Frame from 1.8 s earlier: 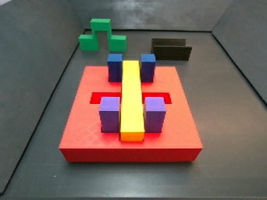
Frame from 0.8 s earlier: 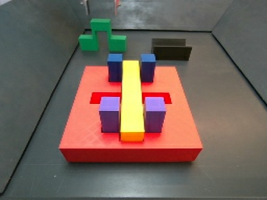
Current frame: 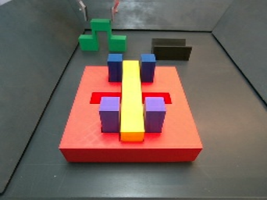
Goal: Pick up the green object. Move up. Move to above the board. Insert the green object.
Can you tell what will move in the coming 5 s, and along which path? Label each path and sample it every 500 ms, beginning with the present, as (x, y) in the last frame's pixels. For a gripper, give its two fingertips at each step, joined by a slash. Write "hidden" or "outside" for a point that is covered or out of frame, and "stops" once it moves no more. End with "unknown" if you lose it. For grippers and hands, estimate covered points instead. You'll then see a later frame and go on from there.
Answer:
green arch-shaped block: (102, 36) (102, 36) (99, 35) (98, 35) (98, 35) (97, 35) (94, 15) hidden hidden hidden hidden
gripper: (112, 21)/(87, 20) (112, 26)/(87, 25) (106, 30)/(91, 30) (103, 30)/(92, 29) (103, 30)/(92, 29) (103, 29)/(92, 29) (101, 14)/(89, 14) outside outside outside outside

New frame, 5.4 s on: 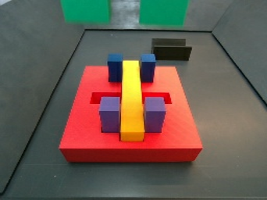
green arch-shaped block: (124, 0) (129, 31) (133, 57) (134, 63) (135, 65) (136, 66) (134, 67) (134, 71) (134, 74) (133, 77) (133, 79)
gripper: outside (145, 21)/(119, 19) (144, 46)/(121, 45) (146, 56)/(124, 55) (148, 60)/(126, 60) (147, 58)/(126, 57) (143, 58)/(122, 58) (146, 62)/(125, 62) (144, 66)/(123, 66) (143, 69)/(123, 69) (142, 71)/(122, 71)

